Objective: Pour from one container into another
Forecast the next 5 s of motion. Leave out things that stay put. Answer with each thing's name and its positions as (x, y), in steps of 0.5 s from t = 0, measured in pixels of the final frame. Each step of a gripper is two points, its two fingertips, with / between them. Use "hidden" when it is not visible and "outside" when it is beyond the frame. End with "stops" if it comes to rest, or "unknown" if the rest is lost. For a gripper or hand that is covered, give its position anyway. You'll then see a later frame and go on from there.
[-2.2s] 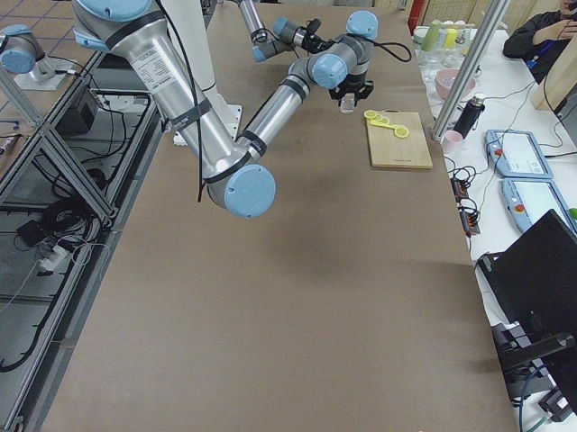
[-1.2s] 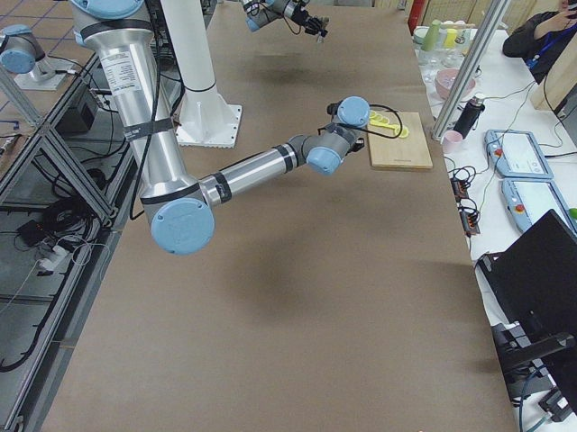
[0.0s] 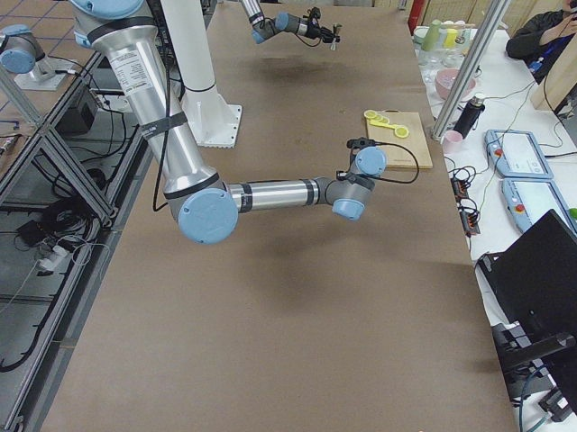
metal jigger: (335, 37) (337, 42) (338, 46) (337, 49) (336, 52) stops
robot's left gripper: (338, 39)/(339, 41) (340, 44)/(341, 46) (341, 49)/(342, 51) (340, 52)/(341, 54) (339, 54)/(340, 55) (338, 53)/(340, 57) (335, 48)/(338, 56) (327, 43)/(329, 51) (325, 41)/(326, 49) (321, 36)/(323, 45) (324, 40)/(323, 50)
robot's right gripper: (347, 180)/(360, 180) (343, 178)/(355, 177) (339, 181)/(351, 180) (339, 184)/(351, 183) (340, 185)/(352, 184) (337, 182)/(349, 181) (334, 177)/(346, 176) (332, 177)/(344, 176) (331, 177)/(343, 176) (330, 176)/(342, 176) (325, 176)/(347, 175)

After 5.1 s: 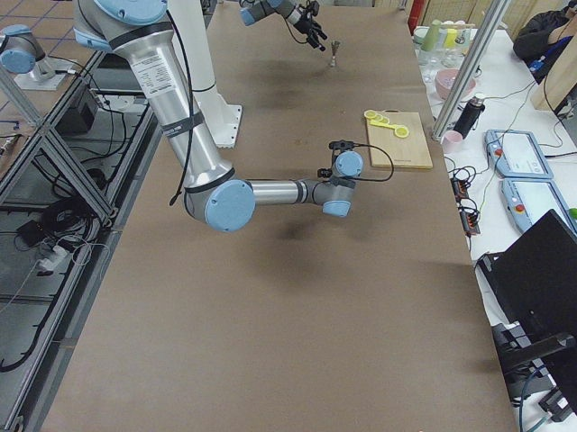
robot's left gripper: (326, 40)/(324, 50) (338, 28)/(337, 39) (335, 16)/(338, 25) (334, 2)/(335, 11) outside outside outside outside outside stops
robot's right gripper: (325, 176)/(347, 175) (325, 176)/(346, 176) (322, 174)/(344, 174) (322, 169)/(344, 168) (329, 156)/(352, 158) (357, 138)/(380, 144) (385, 133)/(406, 143) (398, 148)/(417, 162) (401, 176)/(416, 194) (390, 206)/(396, 229) (365, 226)/(364, 252)

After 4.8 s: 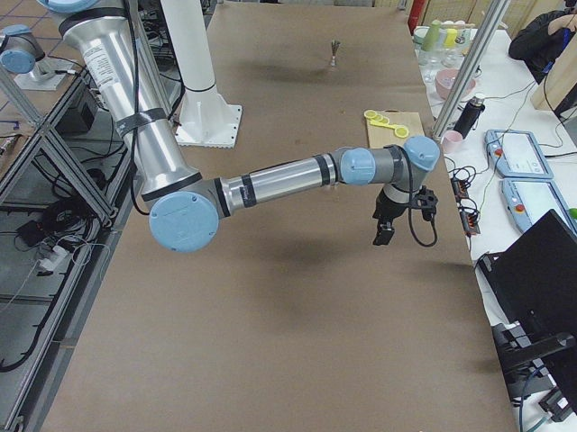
robot's right gripper: (378, 218)/(379, 242) (353, 242)/(349, 269) (341, 262)/(338, 292) (338, 271)/(334, 303) (330, 268)/(326, 300) (328, 270)/(324, 302) stops

